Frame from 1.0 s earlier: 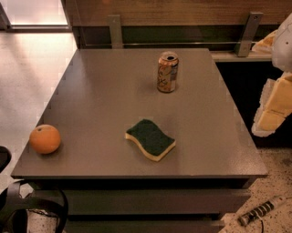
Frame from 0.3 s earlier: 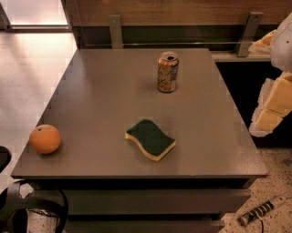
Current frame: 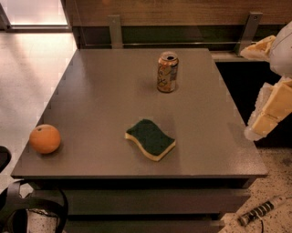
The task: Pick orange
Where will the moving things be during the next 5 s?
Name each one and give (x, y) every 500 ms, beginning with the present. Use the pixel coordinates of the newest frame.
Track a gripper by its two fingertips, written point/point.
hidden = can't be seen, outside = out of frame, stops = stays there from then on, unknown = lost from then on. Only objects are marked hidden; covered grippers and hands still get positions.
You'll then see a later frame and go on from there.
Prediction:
robot gripper: (247, 136)/(241, 54) (219, 148)/(216, 61) (167, 156)/(177, 61) (123, 159)/(147, 59) (117, 155)/(146, 56) (96, 154)/(127, 62) (75, 155)/(106, 76) (61, 164)/(93, 91) (47, 173)/(81, 106) (32, 169)/(63, 112) (17, 164)/(46, 118)

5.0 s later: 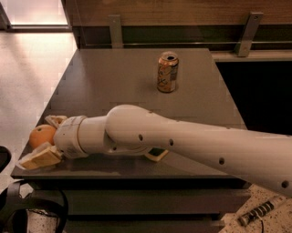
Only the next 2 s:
orange: (45, 139) (42, 140) (41, 141) (41, 137) (45, 124)
robot gripper: (17, 164)/(46, 118) (22, 156)/(38, 125) (21, 156)/(35, 128) (21, 151)/(36, 123) (24, 137)/(38, 110)

